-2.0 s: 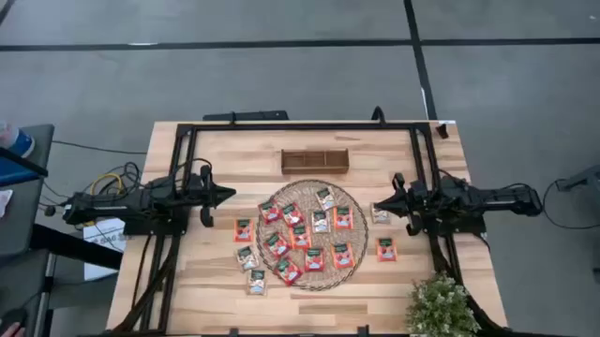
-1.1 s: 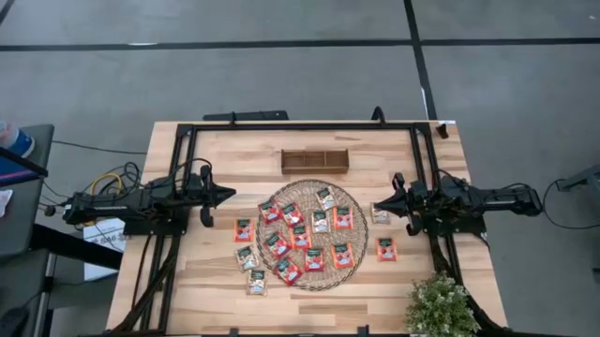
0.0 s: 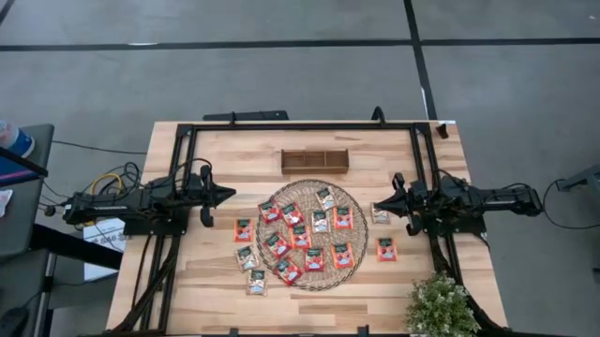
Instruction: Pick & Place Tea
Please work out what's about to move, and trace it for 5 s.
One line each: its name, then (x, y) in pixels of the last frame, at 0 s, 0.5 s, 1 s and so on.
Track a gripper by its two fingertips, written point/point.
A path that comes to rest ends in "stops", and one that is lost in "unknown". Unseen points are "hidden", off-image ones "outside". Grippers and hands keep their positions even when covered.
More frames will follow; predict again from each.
robot's right gripper: (377, 206)/(377, 206) (377, 206)/(377, 206) (377, 205)/(377, 205) (386, 184)/(386, 184) (357, 188)/(357, 188) (385, 200)/(385, 200) (387, 206)/(388, 197) (383, 207)/(384, 194) (381, 211)/(382, 198) (383, 211)/(385, 198) (378, 212)/(379, 200)

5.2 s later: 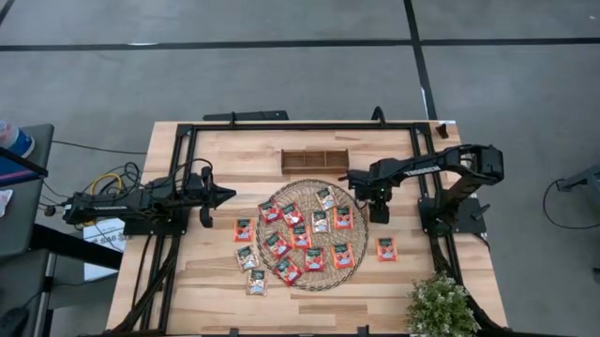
robot's right gripper: (377, 211)/(378, 200) (378, 206)/(378, 201) (382, 202)/(382, 202) (376, 181)/(376, 181) (366, 149)/(366, 149) (358, 151)/(358, 151) (344, 138)/(344, 138) (339, 144)/(339, 144) stops

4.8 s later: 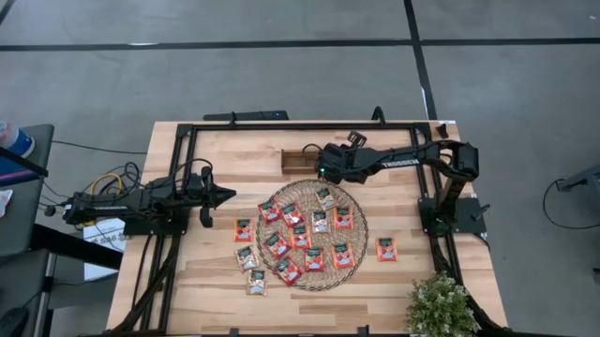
robot's right gripper: (341, 149)/(341, 149) (341, 148)/(341, 148) (341, 148)/(344, 145) (342, 151)/(344, 146) (329, 191)/(329, 185) (326, 192)/(325, 187) (324, 197)/(322, 184) (324, 199)/(322, 187) (325, 197)/(324, 193) (324, 197)/(324, 195) (323, 200)/(322, 189)

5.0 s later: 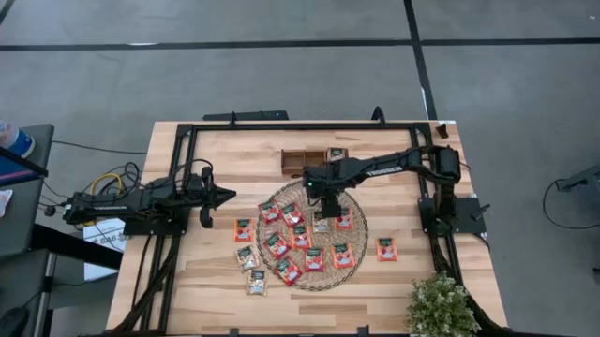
robot's right gripper: (323, 200)/(322, 189) (323, 198)/(322, 187) (322, 196)/(321, 186) (322, 197)/(322, 188) (324, 194)/(324, 190) (319, 190)/(319, 188) (318, 175)/(318, 175) (338, 131)/(338, 131) (345, 133)/(345, 133) (341, 146)/(341, 146) (334, 152)/(334, 152)

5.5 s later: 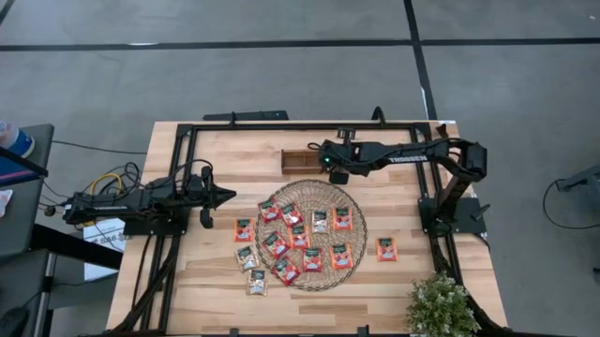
robot's right gripper: (334, 151)/(334, 151) (336, 149)/(336, 149) (335, 153)/(335, 153) (335, 155)/(336, 151) (336, 153)/(337, 147) (332, 167)/(333, 160) (332, 200)/(332, 193) (321, 219)/(320, 213) (320, 219)/(319, 213) (319, 214)/(318, 208) (319, 212)/(318, 205)

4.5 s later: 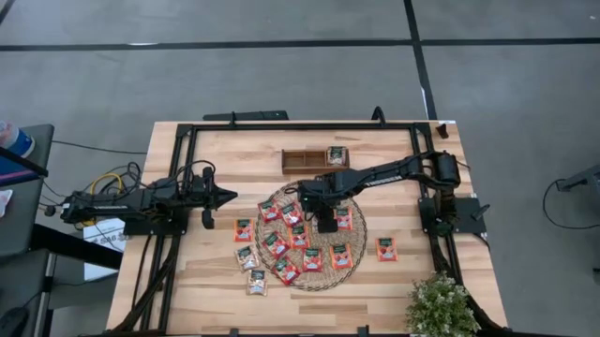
robot's right gripper: (319, 214)/(318, 208) (319, 212)/(318, 205) (319, 212)/(318, 206) (321, 216)/(320, 210) (318, 214)/(317, 208) (318, 219)/(318, 213) (321, 220)/(321, 213) (321, 218)/(321, 216) (320, 214)/(320, 214) (320, 188)/(320, 188) (327, 168)/(327, 168)

